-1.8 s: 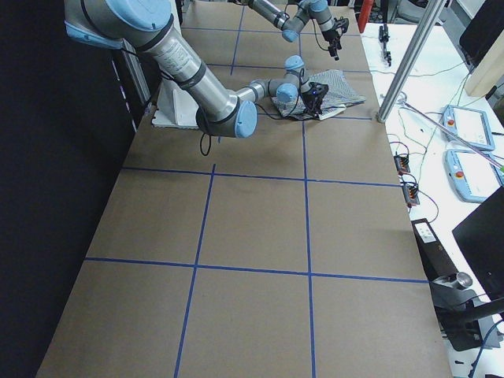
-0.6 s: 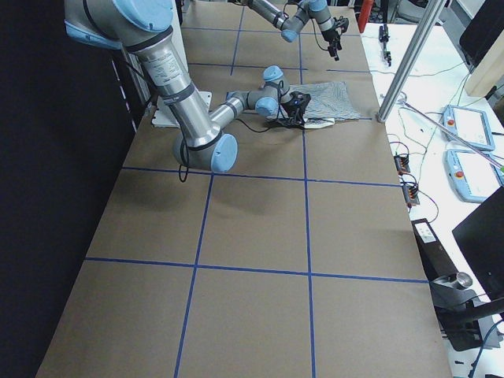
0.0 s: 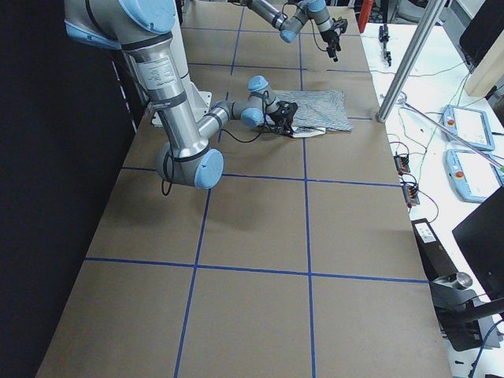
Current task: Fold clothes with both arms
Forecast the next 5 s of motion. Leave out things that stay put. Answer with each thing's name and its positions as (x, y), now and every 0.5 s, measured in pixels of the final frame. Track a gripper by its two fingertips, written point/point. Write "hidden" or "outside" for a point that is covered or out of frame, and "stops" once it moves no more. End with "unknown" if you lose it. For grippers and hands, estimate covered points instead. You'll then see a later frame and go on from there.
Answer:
striped shirt: (306, 112) (302, 114) (299, 115) (299, 115) (299, 115) (299, 115) (299, 115) (299, 115) (299, 116) stops
robot's left gripper: (339, 53)/(336, 63) (338, 54)/(335, 64) (337, 54)/(334, 64) (337, 55)/(334, 64) (336, 55)/(333, 64) (335, 57)/(332, 66) (335, 58)/(332, 67) (334, 58)/(331, 67) (334, 59)/(331, 68) (333, 59)/(330, 68) (321, 65)/(319, 72)
robot's right gripper: (292, 134)/(291, 135) (286, 133)/(284, 138) (275, 116)/(272, 128) (260, 116)/(261, 125) (258, 118)/(261, 122) (255, 119)/(257, 123) (258, 120)/(258, 120) (257, 126)/(257, 126) (248, 134)/(248, 134) (249, 125)/(250, 130) (251, 113)/(251, 128)

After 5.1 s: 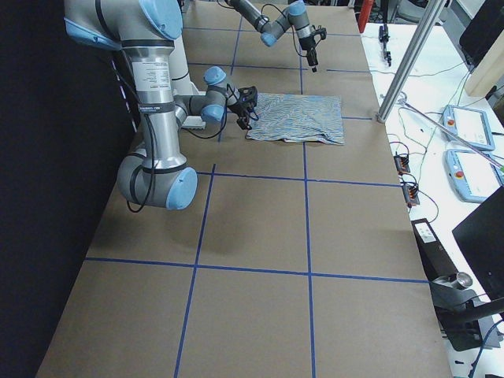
robot's left gripper: (319, 66)/(317, 73) (282, 79)/(283, 82) (267, 91)/(268, 93) (262, 94)/(264, 96) (258, 95)/(260, 97) (254, 97)/(255, 99) stops
robot's right gripper: (251, 113)/(251, 129) (257, 109)/(252, 127) (261, 108)/(255, 126) (262, 108)/(255, 126) stops

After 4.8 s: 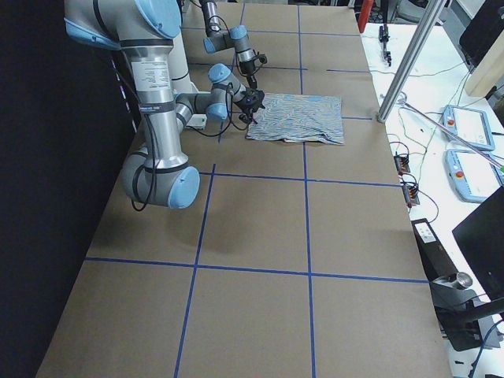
striped shirt: (297, 119) (297, 119) (297, 119) (297, 119) (297, 119) (297, 119) (297, 119) (298, 118) (296, 116) (288, 113) (269, 109)
robot's left gripper: (256, 98)/(256, 98) (256, 97)/(256, 97) (256, 97)/(256, 97) (256, 97)/(256, 97) (256, 97)/(256, 97) (256, 97)/(256, 97) (256, 97)/(256, 97) (255, 97)/(256, 97) (255, 96)/(256, 96) (247, 70)/(247, 70) (244, 61)/(244, 61)
robot's right gripper: (264, 109)/(256, 124) (265, 117)/(257, 128) (264, 122)/(256, 132) (263, 122)/(255, 132) (263, 125)/(255, 134) (262, 127)/(256, 134) (261, 127)/(256, 133) (260, 127)/(257, 130) (259, 126)/(258, 127) (252, 105)/(252, 106) (246, 98)/(245, 98)

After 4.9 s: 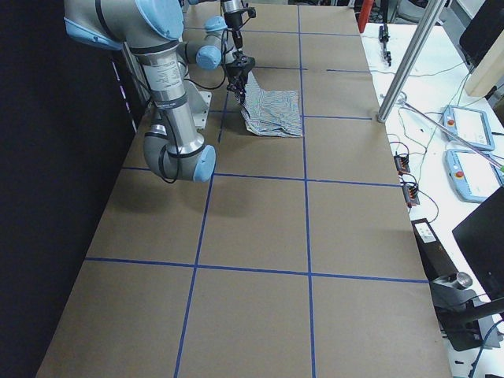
striped shirt: (269, 109) (274, 111) (279, 113) (280, 113) stops
robot's left gripper: (242, 58)/(242, 58) (267, 70)/(267, 70) (287, 76)/(287, 77) (290, 82)/(290, 82) (291, 85)/(292, 86) (298, 69)/(298, 76) (303, 60)/(301, 68) (303, 60)/(301, 68) (303, 60)/(301, 68) (303, 60)/(301, 68) (293, 72)/(292, 80)
robot's right gripper: (245, 97)/(245, 97) (263, 103)/(262, 104) (286, 109)/(286, 110) (292, 113)/(291, 114) (293, 116)/(292, 117) (297, 106)/(293, 115) (287, 105)/(285, 116) (282, 111)/(282, 121) (297, 118)/(297, 127) (327, 126)/(328, 134) (334, 119)/(336, 129)

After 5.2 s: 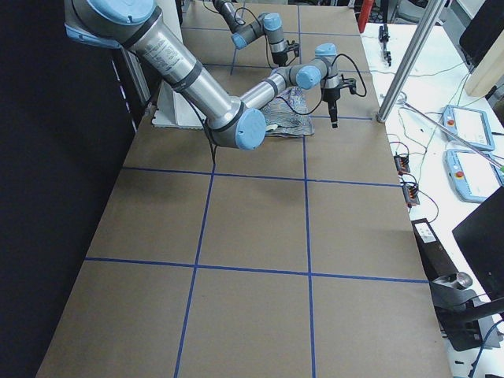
robot's left gripper: (286, 79)/(286, 87) (286, 88)/(286, 98) (306, 82)/(306, 92) (324, 64)/(323, 74) (325, 58)/(322, 67) (325, 57)/(322, 67) (324, 58)/(322, 67) (324, 57)/(322, 67) (323, 57)/(321, 66) (318, 49)/(315, 58) (320, 17)/(313, 26)
robot's right gripper: (334, 118)/(335, 128) (333, 118)/(334, 128) (333, 119)/(334, 129) (319, 113)/(320, 125) (289, 107)/(288, 119) (274, 112)/(273, 124) (271, 119)/(270, 130) (271, 121)/(270, 132) (276, 117)/(275, 130) (288, 107)/(289, 121) (302, 126)/(307, 142)

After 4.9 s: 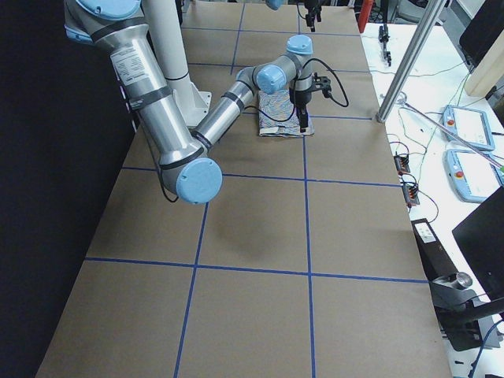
robot's left gripper: (319, 24)/(313, 33) outside/(302, 5) outside/(290, 2) outside/(283, 1) stops
robot's right gripper: (299, 118)/(304, 134) (298, 176)/(308, 196) (274, 233)/(276, 260) (264, 248)/(264, 276) stops

